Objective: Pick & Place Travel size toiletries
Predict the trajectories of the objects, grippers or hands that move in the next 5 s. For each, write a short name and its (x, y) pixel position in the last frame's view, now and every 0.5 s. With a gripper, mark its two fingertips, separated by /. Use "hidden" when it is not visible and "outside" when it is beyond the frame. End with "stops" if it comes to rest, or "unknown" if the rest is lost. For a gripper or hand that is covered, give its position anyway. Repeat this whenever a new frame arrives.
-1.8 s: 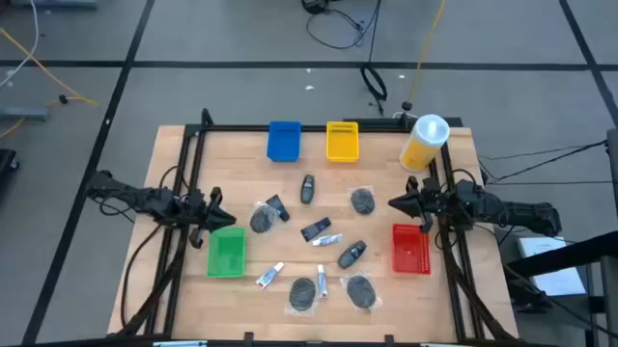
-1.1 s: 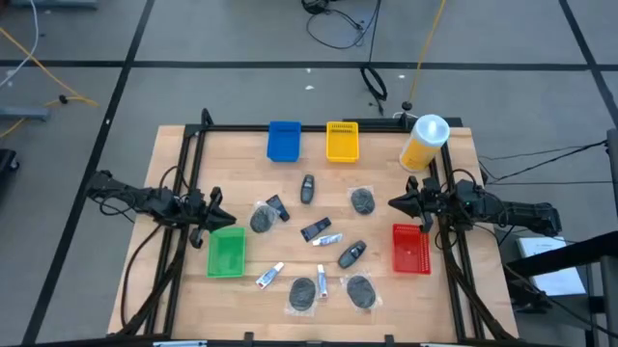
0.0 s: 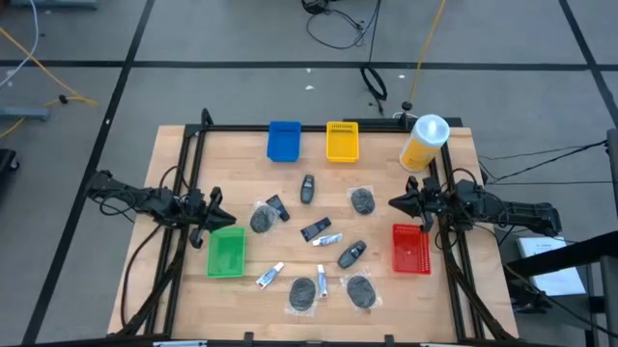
robot's left gripper: (236, 222)/(236, 223) (236, 222)/(236, 223) (236, 221)/(235, 223) (225, 197)/(224, 198) (221, 174)/(221, 175) (220, 172)/(220, 173) (233, 179)/(233, 180) (241, 185)/(242, 187) stops
robot's right gripper: (386, 205)/(386, 205) (404, 167)/(404, 166) (405, 145)/(405, 145) (376, 152)/(376, 152) (365, 179)/(365, 179) (362, 192)/(362, 192) (361, 188)/(368, 189) (361, 186)/(373, 187) (365, 189)/(377, 193) (360, 189)/(369, 192) (372, 193)/(374, 194)

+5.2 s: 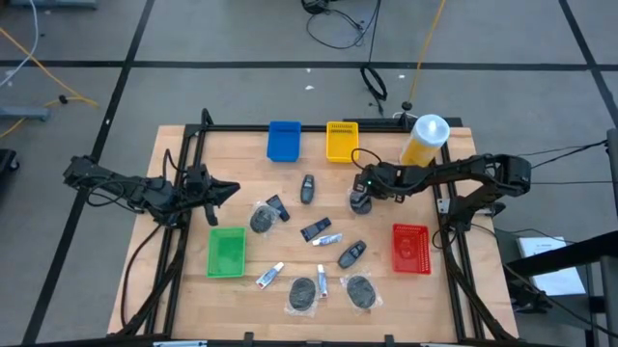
dark round sponge in clear wrapper: (360, 201) (368, 203) (371, 204) (383, 221) (408, 244) (412, 250) (409, 251) stops
robot's left gripper: (242, 186)/(242, 187) (240, 180)/(241, 181) (241, 176)/(241, 177) (249, 177)/(254, 185) (250, 174)/(256, 184) (250, 174)/(256, 185) (256, 183)/(261, 194) (260, 189)/(265, 201) (263, 184)/(266, 198) (281, 192)/(278, 207) (289, 212)/(282, 224)
robot's right gripper: (374, 193)/(374, 194) (368, 183)/(368, 183) (371, 189)/(371, 189) (383, 204)/(383, 204) (402, 230)/(402, 230) (411, 232)/(411, 232) (410, 234)/(411, 234) (415, 229)/(420, 230) (389, 206)/(392, 206) (376, 189)/(379, 189) (375, 189)/(378, 189)

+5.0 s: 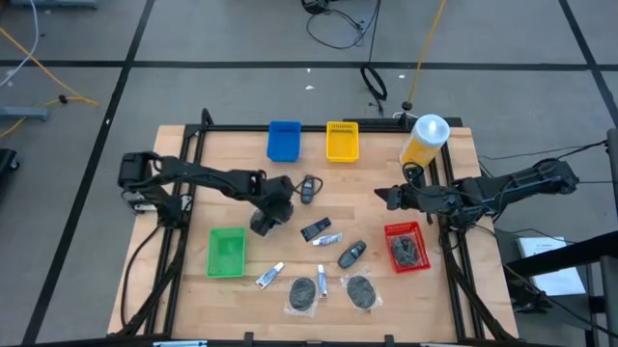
dark navy tube: hidden hidden (274, 207) (265, 212) (231, 232) (226, 242) (229, 250) stops
robot's left gripper: (289, 212)/(282, 224) (287, 213)/(280, 224) (289, 210)/(286, 216) (278, 201)/(279, 207) (236, 214)/(241, 218) (234, 232)/(241, 234) (229, 237)/(238, 238) (228, 241)/(237, 243) (241, 215)/(249, 219) (251, 201)/(258, 205) (253, 195)/(259, 200)
robot's right gripper: (375, 189)/(378, 189) (375, 189)/(378, 188) (375, 188)/(378, 188) (373, 179)/(376, 179) (373, 173)/(376, 173) (359, 175)/(361, 174) (351, 190)/(353, 187) (338, 216)/(338, 210) (336, 233)/(335, 223) (336, 241)/(336, 231) (334, 243)/(334, 236)

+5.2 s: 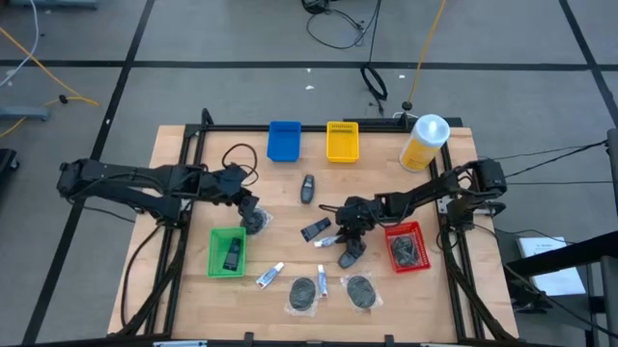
small white and blue toothpaste tube: (329, 241) (326, 214) (323, 187) (321, 171) (320, 172) (320, 173) (320, 172) (314, 175) (315, 175) (315, 174) (305, 166)
robot's left gripper: (253, 193)/(259, 199) (252, 183)/(260, 192) (272, 166)/(279, 181) (296, 161)/(300, 174) (311, 160)/(312, 174) (312, 160)/(312, 169) (312, 162)/(312, 167) (312, 163)/(311, 167) (312, 164)/(311, 168) (312, 164)/(311, 167) (305, 153)/(305, 155)
robot's right gripper: (335, 242)/(335, 238) (333, 233)/(333, 233) (330, 195)/(330, 194) (326, 173)/(326, 173) (326, 174)/(326, 174) (325, 180)/(325, 180) (325, 179)/(325, 179) (320, 180)/(320, 180) (320, 179)/(320, 178) (320, 179)/(320, 178) (319, 178)/(322, 170)

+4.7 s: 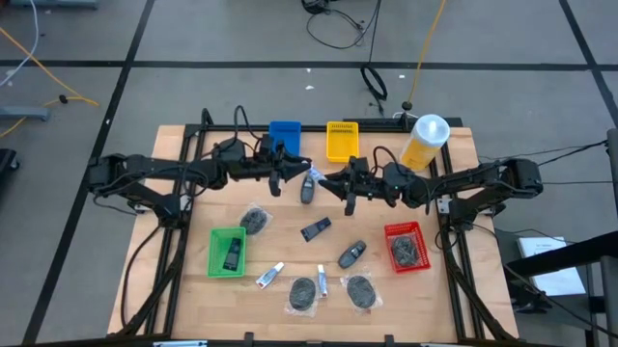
small white and blue toothpaste tube: (315, 173) (299, 160) (283, 147) (277, 143) stops
robot's left gripper: (311, 162)/(311, 164) (296, 141)/(296, 143) (280, 130)/(281, 131) (277, 128)/(281, 130) (278, 127)/(285, 133) (254, 165)/(260, 171) (250, 188)/(256, 196) stops
robot's right gripper: (320, 180)/(320, 176) (319, 177)/(322, 168) (319, 181)/(321, 172) (319, 182)/(322, 173) (319, 193)/(319, 184) (321, 209)/(320, 197) (325, 226)/(321, 212) (324, 226)/(320, 213) (323, 230)/(319, 217) (323, 229)/(320, 218) (324, 232)/(323, 225)

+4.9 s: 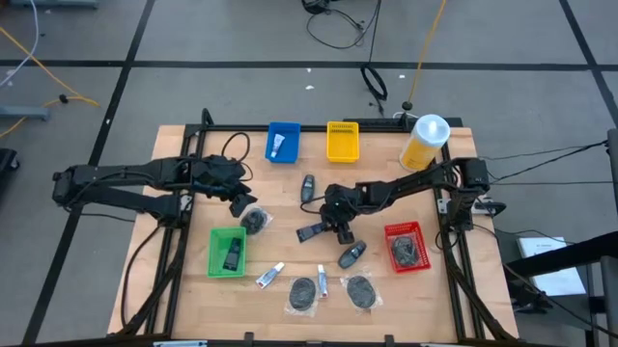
dark navy tube: (312, 231) (311, 204) (311, 176) (315, 147) (311, 153) (308, 158) (308, 158) (301, 165) (269, 202) (235, 239) (216, 249)
robot's left gripper: (252, 191)/(257, 200) (253, 191)/(258, 199) (270, 167)/(275, 171) (275, 144)/(278, 146) (295, 148)/(298, 148) (297, 147)/(299, 148) (299, 149)/(299, 149) (294, 150)/(294, 150) (267, 190)/(267, 190) (237, 229)/(237, 229) (222, 234)/(222, 234)
robot's right gripper: (324, 231)/(322, 224) (321, 225)/(320, 218) (328, 178)/(331, 171) (325, 159)/(329, 152) (317, 167)/(321, 160) (317, 169)/(322, 162) (317, 169)/(322, 162) (317, 177)/(326, 160) (325, 180)/(334, 162) stops

